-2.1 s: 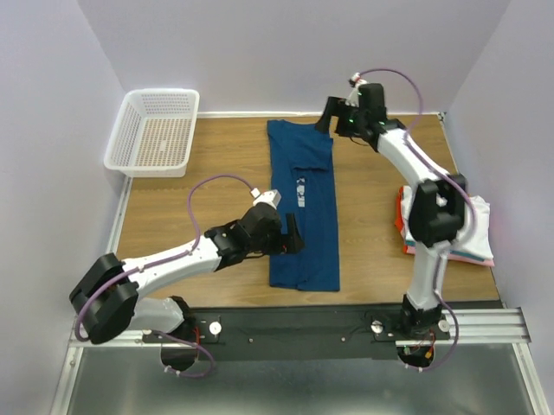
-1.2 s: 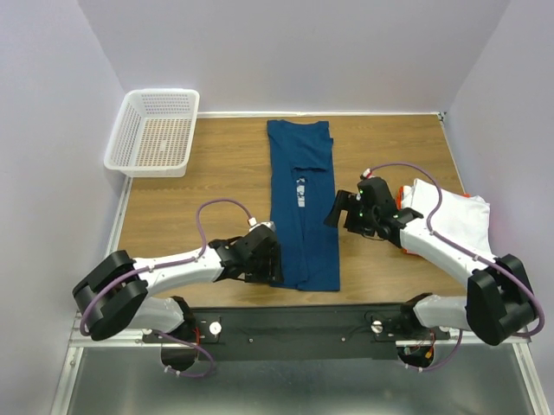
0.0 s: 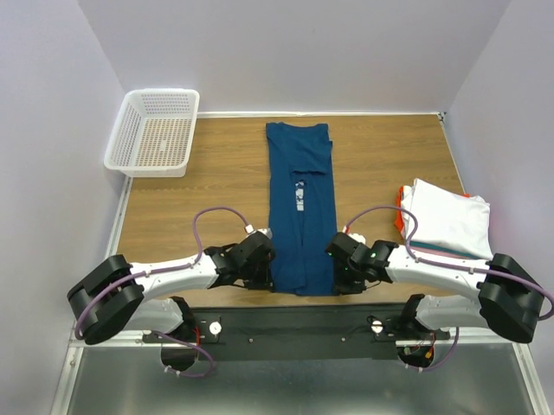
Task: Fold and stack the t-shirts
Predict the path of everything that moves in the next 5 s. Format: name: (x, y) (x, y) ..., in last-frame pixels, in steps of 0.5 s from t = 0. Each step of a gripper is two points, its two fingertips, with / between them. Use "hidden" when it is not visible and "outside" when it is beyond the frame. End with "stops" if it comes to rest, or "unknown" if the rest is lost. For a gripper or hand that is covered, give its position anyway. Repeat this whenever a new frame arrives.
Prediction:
dark blue t-shirt: (302, 209) (301, 214) (300, 209) (300, 199) (300, 189) (300, 180) stops
robot's left gripper: (275, 288)/(275, 288) (270, 293)/(270, 293) (278, 277)/(278, 277) (279, 225)/(279, 225) (281, 190)/(281, 190) (275, 183)/(275, 183) (274, 182)/(274, 182) (268, 182)/(277, 181) (261, 174)/(273, 173) (232, 197)/(257, 195) (223, 209)/(247, 201)
robot's right gripper: (333, 291)/(342, 292) (338, 296)/(338, 296) (325, 272)/(325, 272) (330, 226)/(330, 226) (332, 193)/(332, 193) (329, 183)/(329, 183) (329, 181)/(329, 181) (325, 181)/(331, 182) (319, 177)/(344, 180) (300, 204)/(323, 202) (271, 193)/(291, 190)

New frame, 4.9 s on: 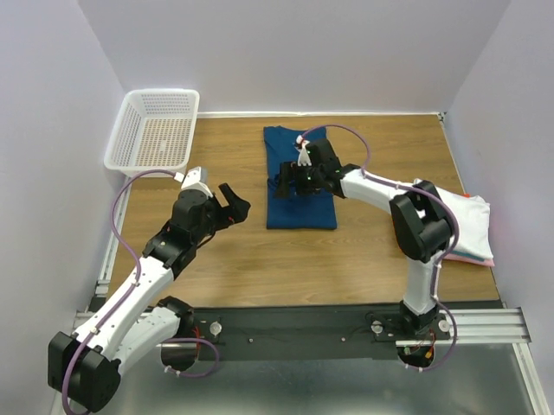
dark blue t-shirt: (299, 178) (299, 178) (299, 178) (299, 178) (298, 176) (298, 176) (298, 176) (298, 176) (299, 183) (301, 190) (302, 197)
robot's left gripper: (224, 210)/(249, 204) (226, 213)/(250, 205) (236, 219)/(259, 212) (237, 221)/(259, 215) (238, 225)/(260, 218) (251, 221)/(266, 217) (262, 221)/(268, 220) (267, 222)/(267, 222) (267, 222)/(267, 222) (266, 222)/(266, 222) (259, 237)/(259, 237)
robot's right gripper: (275, 196)/(295, 193) (263, 176)/(284, 172) (269, 153)/(290, 149) (257, 183)/(274, 180) (251, 171)/(269, 167) (310, 176)/(336, 178) (328, 193)/(354, 198) (327, 211)/(353, 216) (325, 226)/(339, 227) (325, 224)/(326, 224) (324, 250)/(324, 250)

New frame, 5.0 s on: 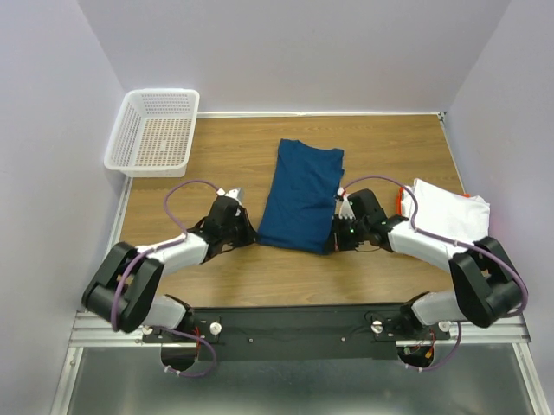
dark blue t-shirt: (302, 197) (303, 213) (298, 218) (295, 219) (296, 217) (297, 216) (298, 215) (300, 214) (300, 214) (299, 215) (299, 220)
robot's left gripper: (259, 237)/(259, 237) (254, 230)/(254, 230) (245, 215)/(245, 215) (250, 200)/(250, 200) (259, 184)/(259, 184) (267, 179)/(267, 179) (269, 180)/(269, 180) (253, 178)/(277, 172) (273, 201)/(295, 200) (269, 218)/(291, 217) (273, 239)/(294, 237)
robot's right gripper: (324, 250)/(324, 250) (325, 258)/(325, 258) (323, 252)/(323, 252) (322, 240)/(322, 240) (331, 223)/(331, 223) (334, 216)/(334, 216) (333, 213)/(333, 213) (327, 197)/(345, 206) (321, 203)/(337, 211) (315, 205)/(332, 215) (317, 200)/(333, 208)

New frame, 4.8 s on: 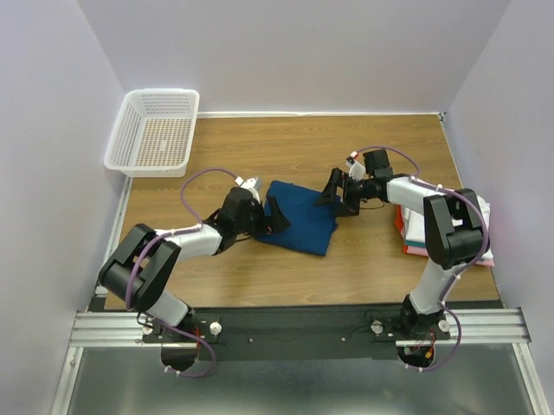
dark blue t-shirt: (299, 218) (299, 224) (299, 225) (297, 225) (299, 223) (336, 213) (372, 203) (392, 196) (407, 190) (421, 198) (431, 207)
robot's left gripper: (269, 227)/(290, 225) (267, 221)/(290, 219) (231, 204)/(256, 197) (226, 203)/(251, 196) (221, 206)/(246, 198) (217, 204)/(242, 196) (215, 201)/(240, 192) (215, 198)/(240, 191) stops
robot's right gripper: (314, 204)/(330, 213) (324, 203)/(344, 207) (319, 228)/(342, 228) (315, 229)/(329, 228) (323, 225)/(325, 224) (364, 214)/(366, 214) (390, 200)/(392, 199) (414, 191)/(416, 190) (425, 184)/(428, 183) (445, 191)/(447, 190) (457, 202)/(459, 201)

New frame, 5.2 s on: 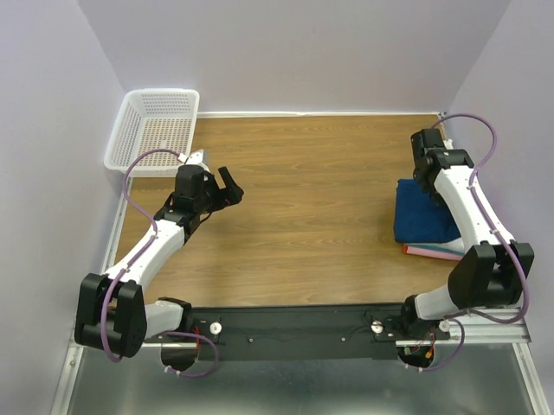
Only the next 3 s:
dark blue t-shirt: (433, 211) (440, 216) stops
robot's left gripper: (218, 197)/(242, 191) (217, 197)/(241, 191) (217, 197)/(240, 191) (216, 197)/(240, 190) (203, 186)/(228, 175) (191, 184)/(216, 169) (182, 184)/(207, 168)
robot's right gripper: (462, 205)/(464, 205) (472, 212)/(474, 211) (468, 215)/(502, 210) (483, 193)/(516, 204) (464, 154)/(494, 174) (406, 163)/(431, 173) (380, 175)/(404, 180)

